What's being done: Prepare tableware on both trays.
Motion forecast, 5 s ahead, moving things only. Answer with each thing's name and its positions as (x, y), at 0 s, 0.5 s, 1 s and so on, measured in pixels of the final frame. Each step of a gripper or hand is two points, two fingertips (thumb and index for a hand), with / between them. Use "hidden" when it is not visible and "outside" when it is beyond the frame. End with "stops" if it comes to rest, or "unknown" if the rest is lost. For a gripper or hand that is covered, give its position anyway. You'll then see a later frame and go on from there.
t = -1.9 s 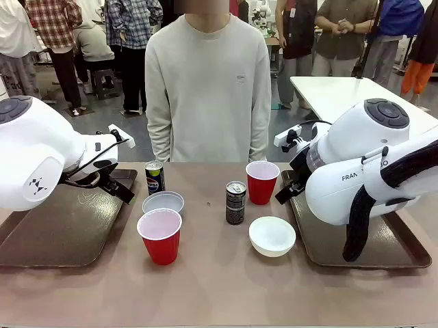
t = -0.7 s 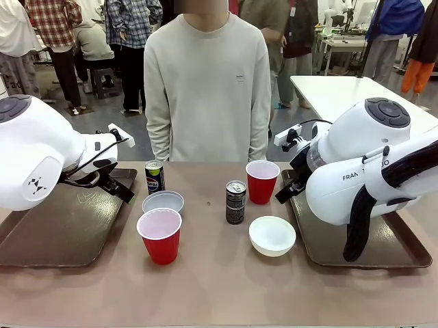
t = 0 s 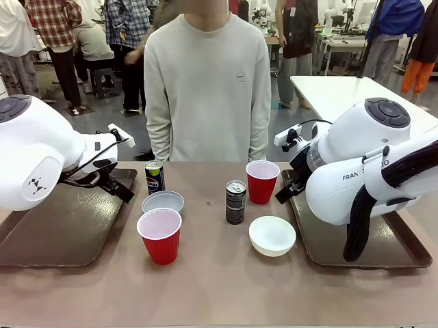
hand on the right: outside outside outside outside outside outside outside outside (233, 143)/(231, 156) (217, 166)/(236, 173) (220, 194)/(247, 198)
robot's left gripper: (131, 201)/(109, 187) (126, 196)/(106, 179) (85, 217)/(68, 198) (88, 202)/(72, 191) (39, 146)/(40, 158) outside/(3, 182) outside outside outside (31, 163)/(21, 178) (136, 169)/(107, 167)
robot's right gripper: (302, 185)/(279, 201) (312, 180)/(287, 197) (356, 204)/(325, 222) (352, 198)/(322, 205) (411, 183)/(400, 158) (433, 195)/(425, 166) outside/(435, 168) stops

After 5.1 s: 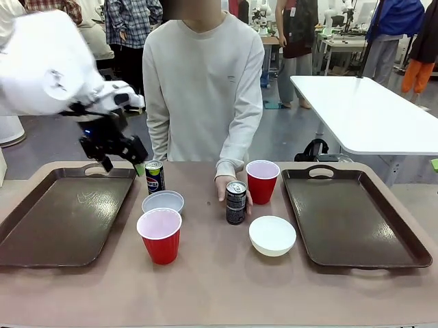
black and silver soda can: (236, 203) (236, 203) (276, 192) (317, 181) (340, 177) (339, 182) stops
pale gray plastic bowl: (163, 206) (163, 206) (163, 206) (163, 206) (163, 206) (163, 205) (159, 207) (135, 185) (128, 183) (96, 183) (64, 195)
hand on the left: outside outside outside outside outside outside outside outside outside (159, 143)/(153, 150) (167, 183)/(151, 187)
hand on the right: (221, 200)/(250, 204) (223, 203)/(247, 204) (264, 192)/(288, 192) (304, 181)/(330, 181) (320, 170)/(342, 170) (300, 161)/(310, 160) outside outside outside outside outside
robot's left gripper: (142, 177)/(112, 173) (146, 187)/(117, 181) (150, 191)/(120, 187) (158, 205)/(131, 202) (152, 209)/(144, 208) (149, 208)/(144, 208) (143, 208)/(142, 208) (118, 183)/(117, 183) (110, 181)/(108, 181) (81, 182)/(79, 181) (46, 195)/(44, 195)

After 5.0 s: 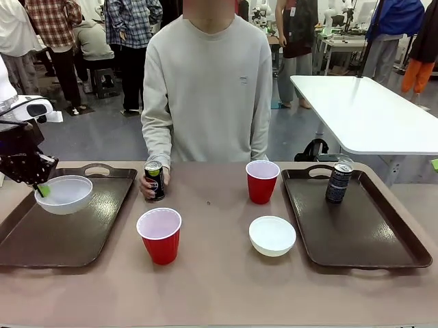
black and lime Pepsi can: (155, 181) (141, 169) (85, 177) (81, 183) stops
pale gray plastic bowl: (64, 195) (68, 197) (29, 243) (27, 238) (70, 213) (76, 216) (82, 219) stops
hand on the left: (167, 183)/(151, 187) (155, 169)/(139, 175) (96, 181)/(77, 183) (101, 182)/(64, 183) outside outside outside outside outside outside outside
hand on the right: outside outside outside outside outside outside outside outside outside (244, 160)/(253, 165) (221, 177)/(234, 187)
robot's left gripper: (46, 195)/(44, 195) (49, 199)/(48, 199) (11, 238)/(10, 238) (5, 234)/(4, 234) (50, 215)/(48, 215) (74, 219)/(57, 219) (68, 213)/(39, 212) (45, 176)/(25, 186) (11, 142)/(7, 175) outside outside
robot's right gripper: outside/(434, 169) outside/(434, 169) outside/(434, 169) outside/(434, 169) outside/(434, 169) outside/(434, 169) outside/(433, 169) outside/(433, 169) outside/(433, 169) outside/(433, 169) outside/(423, 177)

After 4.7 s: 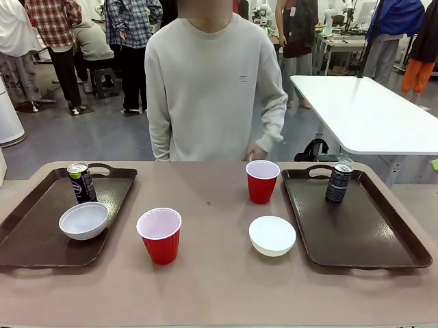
red plastic cup: (160, 236) (160, 236) (160, 236) (172, 180) (191, 107) (208, 83) (244, 116) (318, 187) (318, 193) stops
hand on the right: (244, 160)/(253, 165) (206, 188)/(221, 202) (168, 216)/(188, 239) (178, 173)/(177, 195) (206, 107)/(182, 125) (224, 87)/(195, 96) (250, 117)/(240, 122) (300, 182)/(324, 180) (298, 176)/(318, 176) (299, 159)/(307, 159) outside
robot's right gripper: outside/(433, 169) (431, 196)/(396, 179) (355, 221)/(316, 210) (346, 221)/(308, 210) (337, 224)/(299, 218) (316, 230)/(280, 226) (308, 224)/(273, 221) (350, 226)/(307, 228) (376, 226)/(328, 225) (340, 231)/(301, 230) (324, 241)/(289, 241)

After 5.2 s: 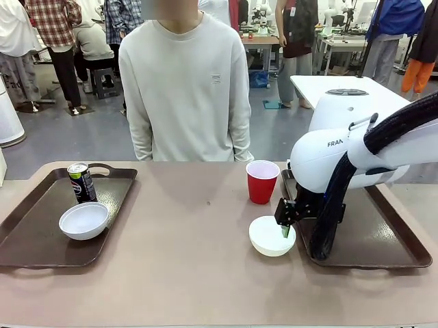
white plastic bowl: (272, 236) (272, 236) (269, 237) (268, 235) (272, 229) (276, 223) (295, 215) (308, 211) (316, 205) (326, 204) (337, 209)
red plastic cup: (262, 182) (262, 182) (262, 182) (263, 182) (264, 182) (265, 182) (242, 164) (208, 107) (189, 87) (157, 125) (109, 176)
hand on the left: outside outside outside outside outside (261, 174)/(264, 191) (234, 155)/(241, 179) (194, 109)/(218, 122) (174, 93)/(196, 100) (156, 127)/(151, 133) (129, 176)/(92, 175)
robot's right gripper: (320, 236)/(285, 236) (302, 233)/(277, 232) (288, 235)/(280, 235) (285, 237)/(283, 237) (291, 240)/(290, 240) (298, 219)/(297, 219) (318, 217)/(317, 217) (337, 205)/(335, 205) (339, 205)/(338, 205) (360, 206)/(359, 205) (361, 210)/(360, 210)

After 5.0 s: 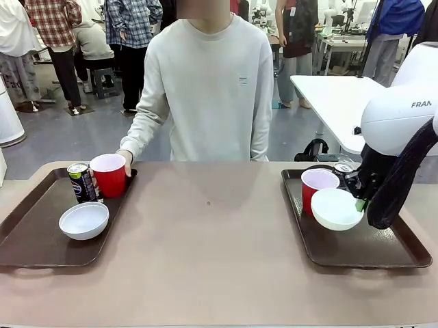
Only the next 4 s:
white plastic bowl: (337, 209) (339, 224) (340, 232) stops
hand on the left: (129, 176)/(92, 175) (114, 163)/(98, 158) outside outside outside outside outside outside outside
robot's right gripper: (361, 210)/(360, 210) (364, 224)/(357, 224) (369, 229)/(353, 229) (380, 207)/(349, 207) (382, 177)/(359, 154) (413, 172)/(407, 135) outside/(430, 158) outside/(435, 161) outside/(435, 160)

